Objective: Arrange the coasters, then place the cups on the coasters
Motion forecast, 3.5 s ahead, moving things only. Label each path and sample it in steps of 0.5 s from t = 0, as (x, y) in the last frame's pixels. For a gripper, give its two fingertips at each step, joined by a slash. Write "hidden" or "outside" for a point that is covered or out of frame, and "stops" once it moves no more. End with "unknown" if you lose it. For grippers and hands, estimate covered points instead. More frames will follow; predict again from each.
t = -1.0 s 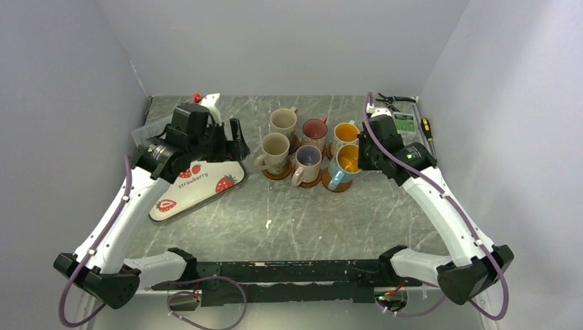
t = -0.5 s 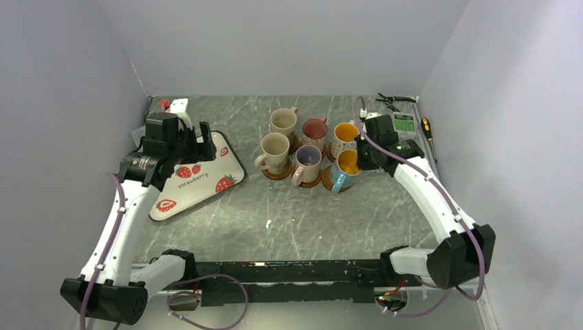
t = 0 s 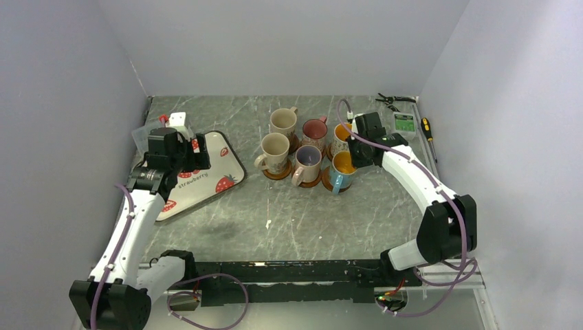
robot's left gripper: (181, 158)/(208, 156) (180, 157)/(207, 154) (180, 156)/(207, 154) (180, 156)/(207, 155) (180, 156)/(207, 155) (179, 156)/(206, 155) (176, 157)/(203, 153) (160, 138)/(190, 133)
robot's right gripper: (354, 164)/(356, 163) (352, 164)/(354, 163) (351, 164)/(353, 164) (351, 165)/(353, 164) (350, 164)/(354, 164) (344, 165)/(360, 161) (350, 151)/(374, 149) (378, 136)/(405, 140)

